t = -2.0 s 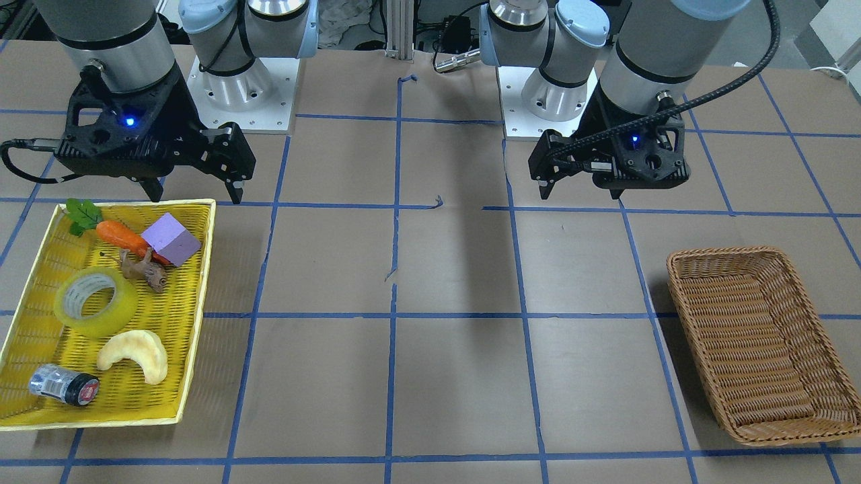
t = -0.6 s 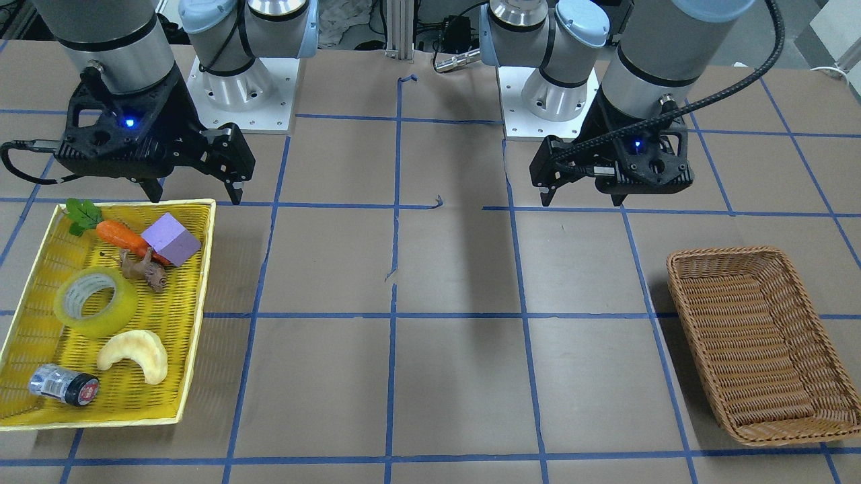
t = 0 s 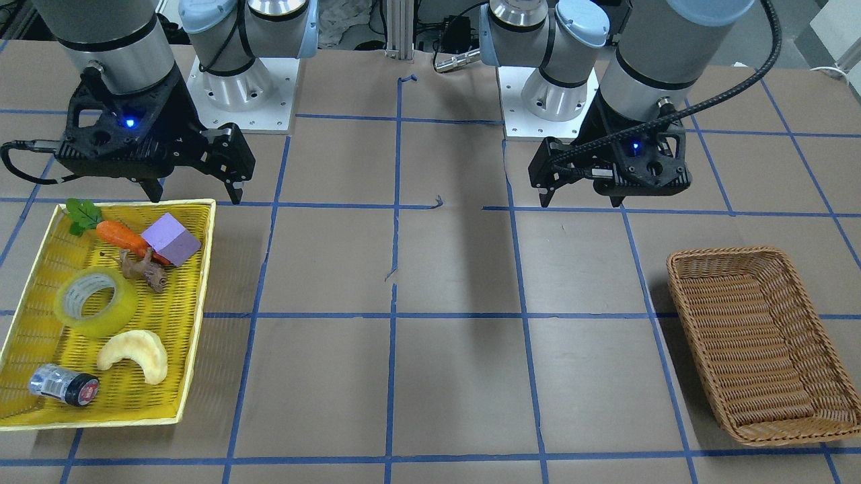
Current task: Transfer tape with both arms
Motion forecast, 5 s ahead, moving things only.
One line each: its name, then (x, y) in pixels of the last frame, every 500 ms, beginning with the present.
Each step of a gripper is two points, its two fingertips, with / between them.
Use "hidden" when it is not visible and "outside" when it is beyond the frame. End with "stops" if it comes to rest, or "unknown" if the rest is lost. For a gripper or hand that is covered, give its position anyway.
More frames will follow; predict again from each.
yellow tape roll: (95, 301) (95, 301) (95, 301) (95, 301) (95, 301) (91, 303) (81, 307) (119, 314) (208, 323) (297, 332) (344, 333)
robot's right gripper: (236, 198)/(163, 197) (235, 199)/(163, 197) (157, 226)/(83, 227) (101, 277)/(38, 285) (136, 291)/(85, 298) (139, 291)/(107, 296) (120, 296)/(108, 297) (104, 307)/(90, 308) (230, 317)/(216, 318) (361, 319)/(348, 321) (421, 313)/(409, 315)

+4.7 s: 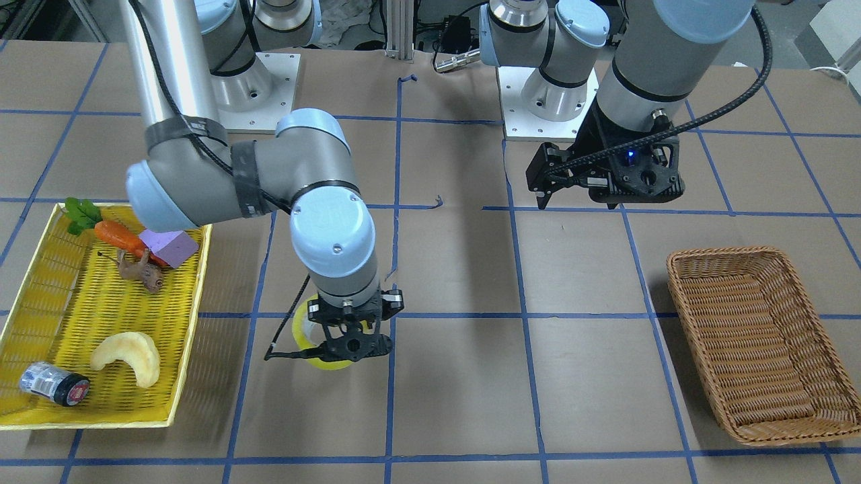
yellow tape roll: (327, 335) (353, 332) (379, 328) (393, 327) (393, 327) (393, 327) (393, 327) (393, 326) (393, 325) (409, 324) (483, 325)
robot's left gripper: (603, 205)/(541, 205) (603, 205)/(541, 206) (603, 206)/(541, 206) (586, 213)/(525, 213) (528, 247)/(470, 246) (469, 284)/(413, 283) (441, 319)/(388, 319) (439, 331)/(390, 331) (432, 329)/(399, 328) (433, 328)/(421, 327) (523, 330)/(511, 330)
robot's right gripper: (392, 316)/(380, 318) (424, 314)/(413, 317) (429, 312)/(385, 320) (336, 269)/(270, 273) (244, 202)/(173, 203) (226, 192)/(155, 193) stops

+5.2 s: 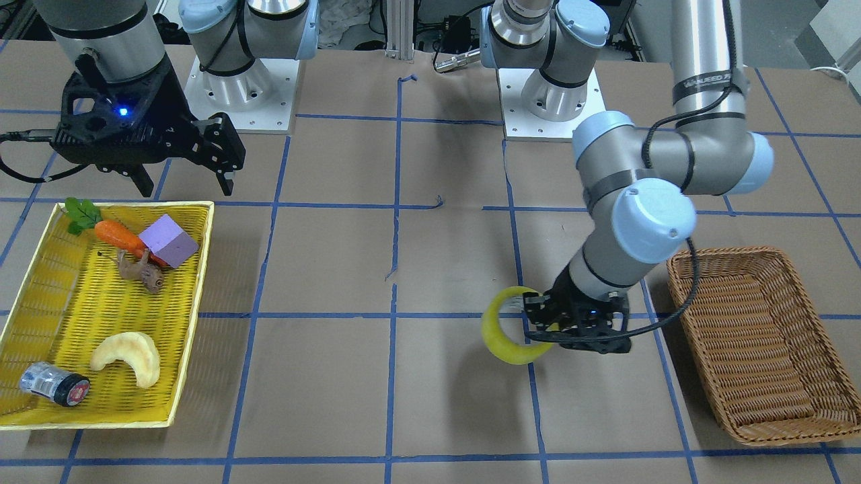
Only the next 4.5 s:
yellow tape roll: (518, 325) (592, 318) (667, 310) (741, 302) (749, 307) stops
robot's left gripper: (579, 329)/(567, 328) (697, 313)/(684, 312) (769, 293)/(757, 291) (777, 305)/(765, 303) (802, 321)/(771, 318) (791, 321)/(736, 322) (694, 297)/(639, 302) (613, 255)/(558, 259) (596, 222)/(538, 223) (592, 208)/(533, 208)

